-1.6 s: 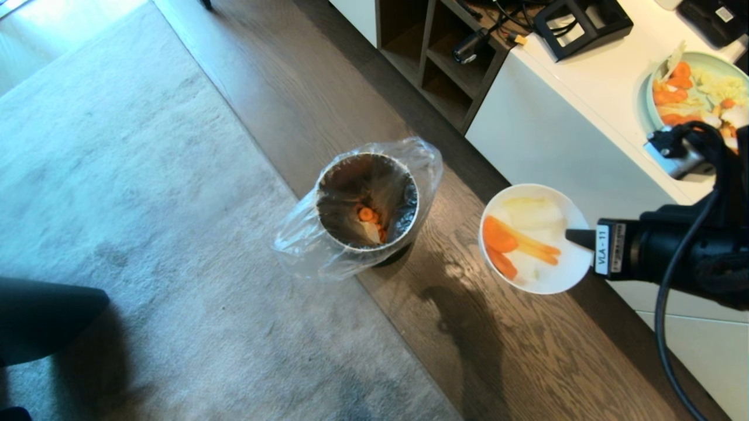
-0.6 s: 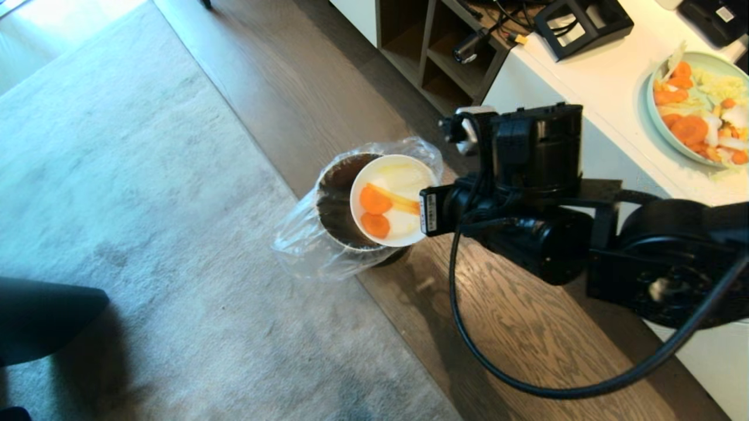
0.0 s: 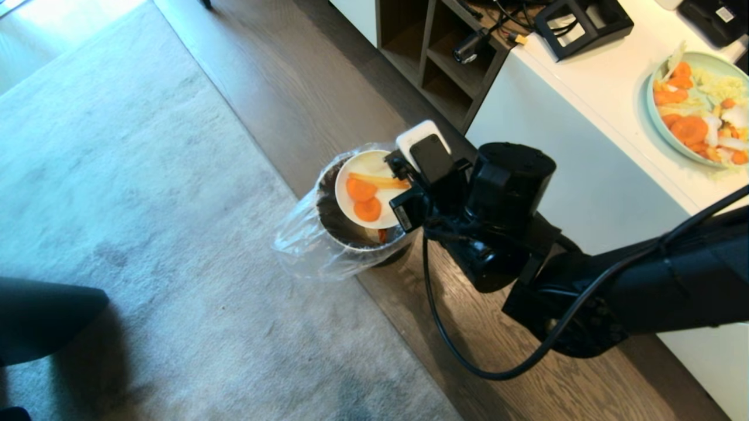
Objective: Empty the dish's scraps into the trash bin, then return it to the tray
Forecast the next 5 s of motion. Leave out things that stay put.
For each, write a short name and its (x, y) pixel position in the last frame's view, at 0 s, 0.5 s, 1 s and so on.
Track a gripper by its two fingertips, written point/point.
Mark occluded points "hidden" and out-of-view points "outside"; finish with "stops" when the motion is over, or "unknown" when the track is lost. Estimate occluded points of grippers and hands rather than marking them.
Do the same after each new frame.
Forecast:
white bowl: (374, 188) (366, 186) (359, 184) (360, 176) (357, 164) (348, 141) (346, 124) (345, 108) (340, 95) (338, 77) (338, 57)
large carrot slice: (360, 188) (354, 188) (348, 186) (348, 181) (346, 170) (343, 151) (348, 138) (349, 126) (344, 115) (353, 140) (367, 179)
carrot slice: (367, 208) (364, 204) (361, 199) (363, 189) (362, 174) (353, 152) (354, 136) (353, 125) (368, 192) (374, 215) (374, 215)
yellow-orange vegetable strip: (378, 181) (370, 179) (363, 177) hidden hidden hidden hidden (374, 232) stops
white cabbage piece: (390, 203) hidden hidden hidden (396, 295) stops
robot's right gripper: (404, 169)/(406, 168) (409, 158)/(410, 157) (379, 161)/(381, 160) (364, 157)/(365, 156) (375, 136)/(376, 134) (362, 113)/(363, 111) (364, 95)/(365, 93) (365, 72)/(366, 70) (364, 63)/(365, 61) (360, 10)/(362, 7) outside

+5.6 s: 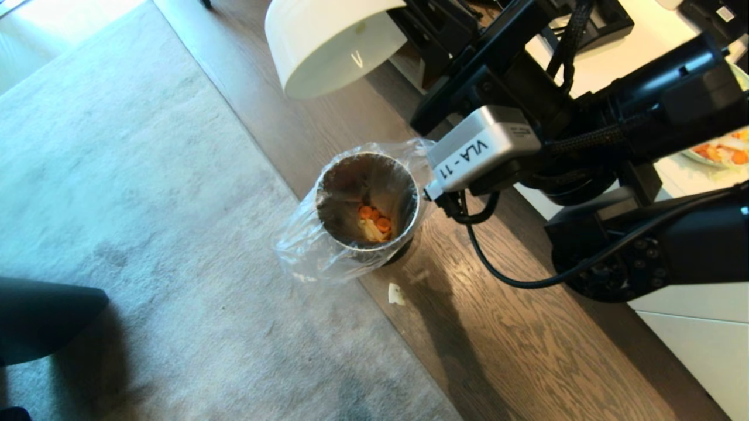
white bowl: (337, 33) (371, 72) (417, 111) (484, 149) (550, 187) (609, 236) (659, 297) (706, 356) (706, 387) (706, 416) (709, 418)
robot's right gripper: outside (383, 34)/(385, 31) (458, 76)/(460, 74) (551, 107)/(553, 105) (591, 159)/(593, 157) (661, 201)/(663, 200) outside outside outside outside outside

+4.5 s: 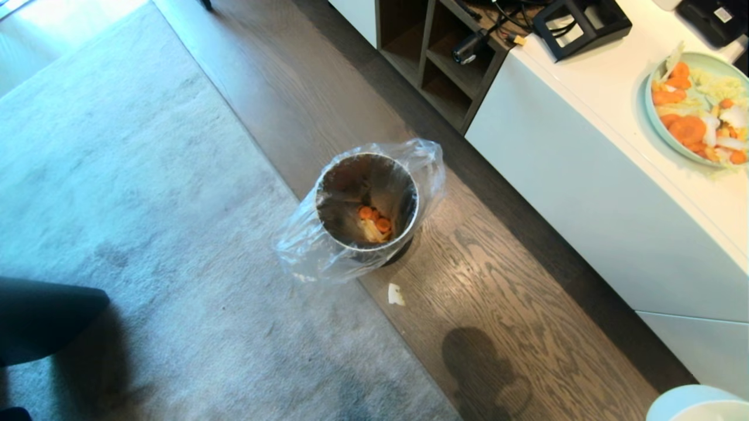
large carrot slice: (384, 225) (384, 225) (384, 225) (384, 225) (384, 225) (384, 228) (385, 243) (384, 259) (382, 274) (378, 287) hidden
carrot slice: (374, 215) (374, 215) (374, 215) (374, 215) (374, 215) (374, 218) (376, 234) (376, 251) (374, 268) (373, 282) hidden
yellow-orange vegetable strip: (373, 230) (373, 230) (373, 230) (373, 230) (373, 230) (373, 234) (373, 247) (373, 262) (372, 272) hidden hidden
white cabbage piece: (396, 295) (396, 295) (396, 295) (396, 295) (396, 295) (396, 298) (396, 310) (394, 325) (394, 341) (394, 358) (394, 375)

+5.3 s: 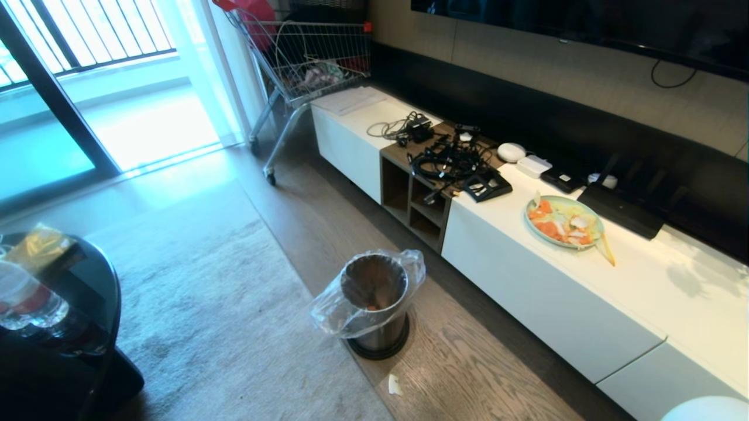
white cabbage piece: (394, 385) (394, 392) (394, 399) (394, 403) (394, 403) (394, 403) (394, 403) (394, 403) (394, 403) (396, 403) (425, 408)

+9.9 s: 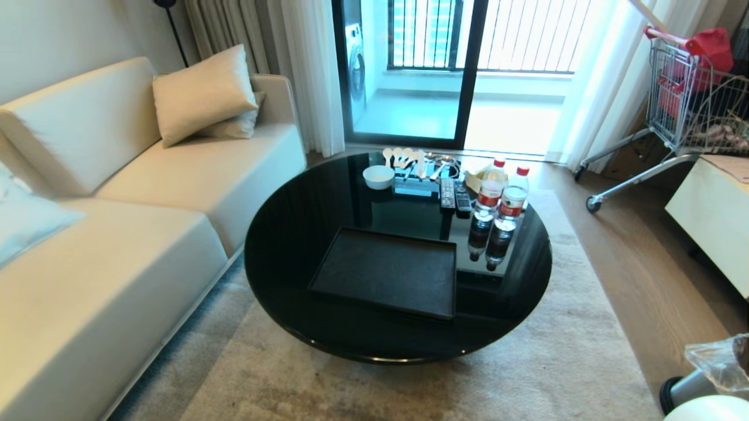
white bowl: (715, 420) (715, 420) (715, 420) (715, 420) (715, 420) (722, 419) (718, 383) (661, 338) (553, 304) (462, 284) (426, 294)
robot's right gripper: outside outside outside outside outside outside outside (684, 301)/(686, 300) (555, 259)/(556, 259) (486, 275)/(487, 275) (453, 295)/(454, 296)

